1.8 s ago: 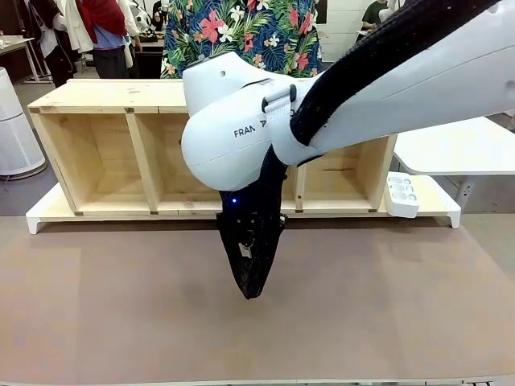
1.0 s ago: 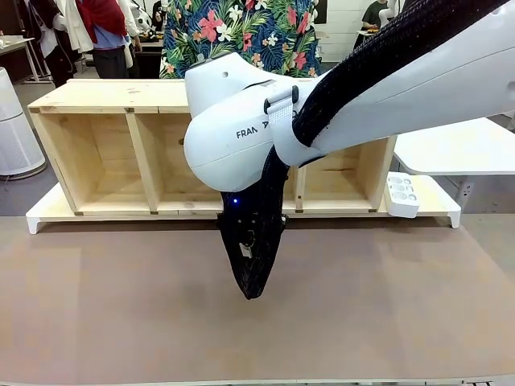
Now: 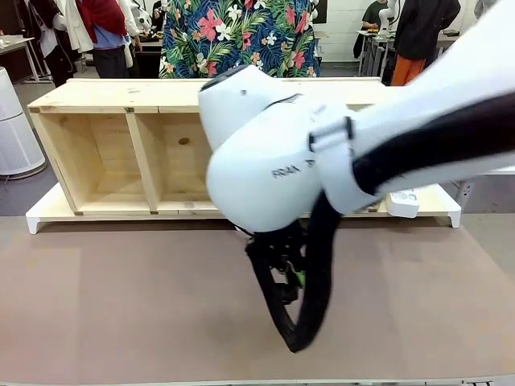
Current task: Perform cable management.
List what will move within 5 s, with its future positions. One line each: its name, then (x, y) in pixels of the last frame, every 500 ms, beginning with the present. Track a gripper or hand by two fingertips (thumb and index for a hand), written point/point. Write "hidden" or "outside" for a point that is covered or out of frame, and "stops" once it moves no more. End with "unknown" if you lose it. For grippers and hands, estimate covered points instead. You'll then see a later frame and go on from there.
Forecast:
black power cable with plug: (271, 256) (296, 253) (321, 251) (342, 248) (346, 241) (351, 222) (352, 213) (352, 205) (351, 199) (352, 198) (350, 188)
robot's right gripper: (307, 284)/(299, 283) (359, 293)/(350, 291) (405, 298)/(396, 295) (425, 286)/(415, 282) (438, 273)/(429, 269) (446, 234)/(438, 230) (461, 210)/(453, 208) (456, 186)/(448, 185) (453, 184)/(445, 183) (454, 185)/(445, 184) (452, 168)/(444, 168)

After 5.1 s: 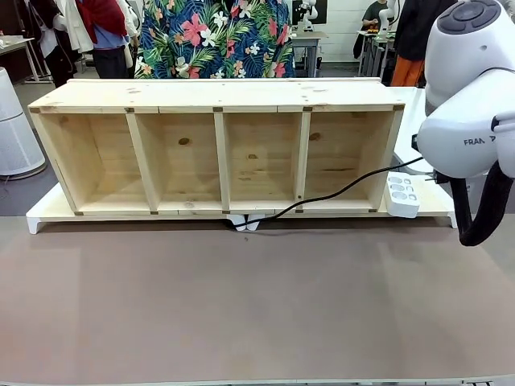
black power cable with plug: (349, 186) (359, 179) (357, 199) (357, 210) (357, 209) (357, 209) (357, 209) (358, 209) (358, 211) (357, 212) (356, 207)
human hand: outside outside outside outside outside outside (409, 156)/(423, 170) (417, 150)/(434, 168) (417, 157)/(435, 172) (419, 160)/(434, 177) (422, 154)/(434, 166)
robot's right gripper: (452, 164)/(444, 164) (462, 146)/(454, 146) (432, 147)/(426, 148) (430, 147)/(424, 147) (430, 148)/(424, 148) (430, 148)/(424, 148) (430, 148)/(424, 148) (432, 147)/(422, 148) (441, 146)/(416, 148) (449, 143)/(412, 146) (450, 142)/(413, 145)

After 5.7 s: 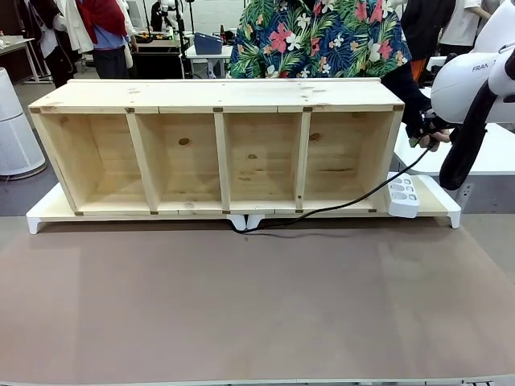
black power cable with plug: (354, 201) (355, 198) (357, 195) (362, 207) (375, 290) (369, 297) stops
human hand: (427, 145)/(435, 150) (431, 150)/(439, 155) (435, 156)/(443, 160) (441, 170)/(451, 176) (421, 148)/(418, 158) (393, 164)/(399, 176) (391, 169)/(398, 181) (391, 171)/(401, 183) (390, 171)/(400, 183) (392, 173)/(402, 182) (394, 174)/(404, 181)

